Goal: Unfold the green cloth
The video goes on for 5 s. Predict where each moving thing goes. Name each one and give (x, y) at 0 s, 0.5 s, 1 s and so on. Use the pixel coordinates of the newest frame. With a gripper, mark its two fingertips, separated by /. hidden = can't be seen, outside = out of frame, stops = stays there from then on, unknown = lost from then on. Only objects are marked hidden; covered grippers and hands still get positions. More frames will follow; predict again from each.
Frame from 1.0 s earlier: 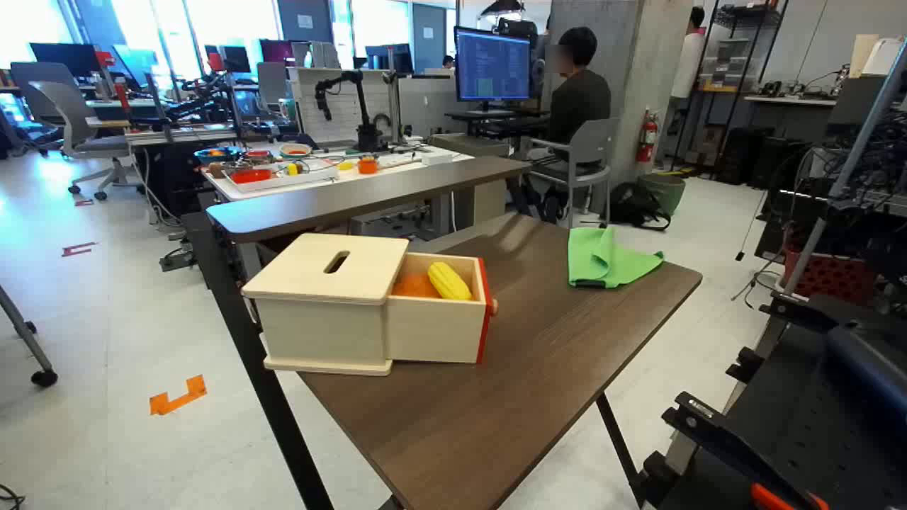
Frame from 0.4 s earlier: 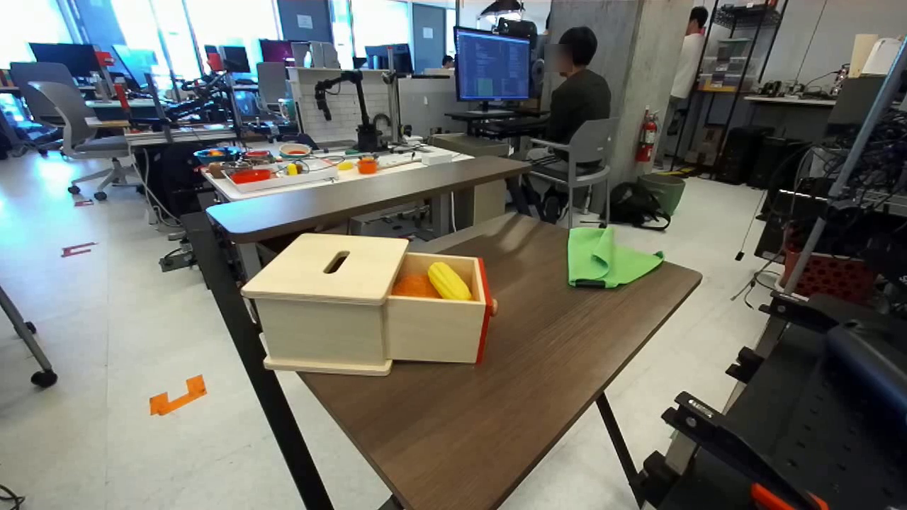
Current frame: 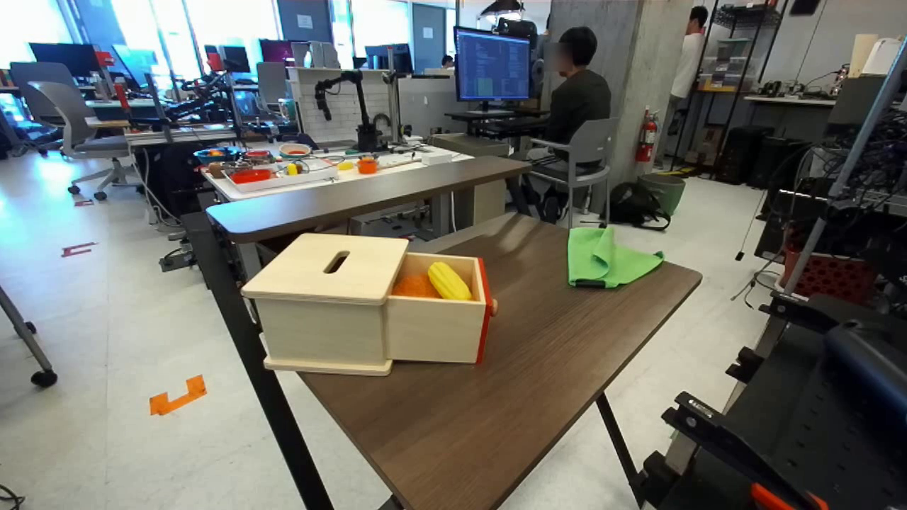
green cloth: (609, 259) (609, 259) (609, 259) (609, 259) (609, 259) (609, 259) (609, 259) (609, 259) (609, 259) (607, 257) (591, 253)
gripper: (804, 14)/outside (705, 126)/(662, 118) (677, 182)/(633, 181) (673, 200)/(628, 199) (662, 208)/(616, 207) (649, 241)/(603, 240) (643, 256)/(600, 257) (626, 264)/(609, 264) (616, 262)/(616, 262) (593, 228)/(593, 228) (543, 209)/(542, 209)

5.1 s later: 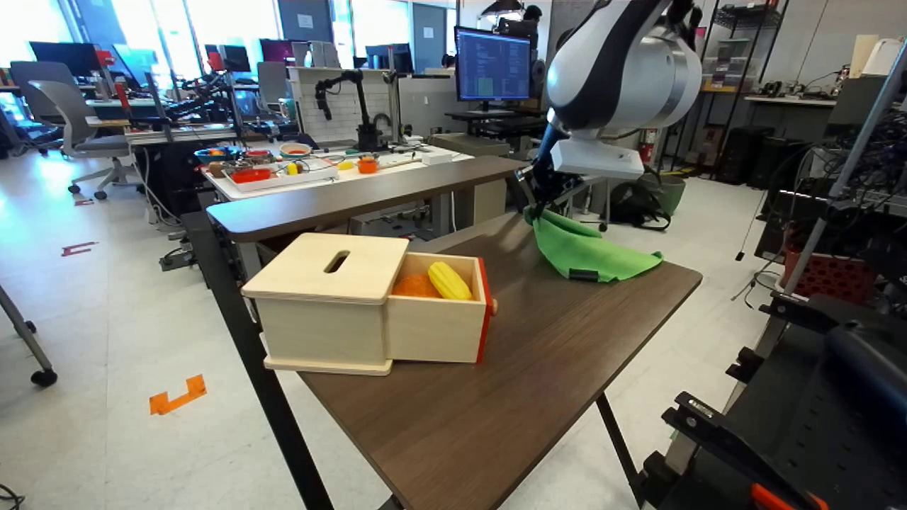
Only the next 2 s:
green cloth: (587, 252) (582, 261) (571, 261) stops
gripper: (533, 218)/(532, 218) (517, 259)/(516, 259) (502, 261)/(501, 261) (507, 260)/(487, 264) (538, 217)/(496, 218)

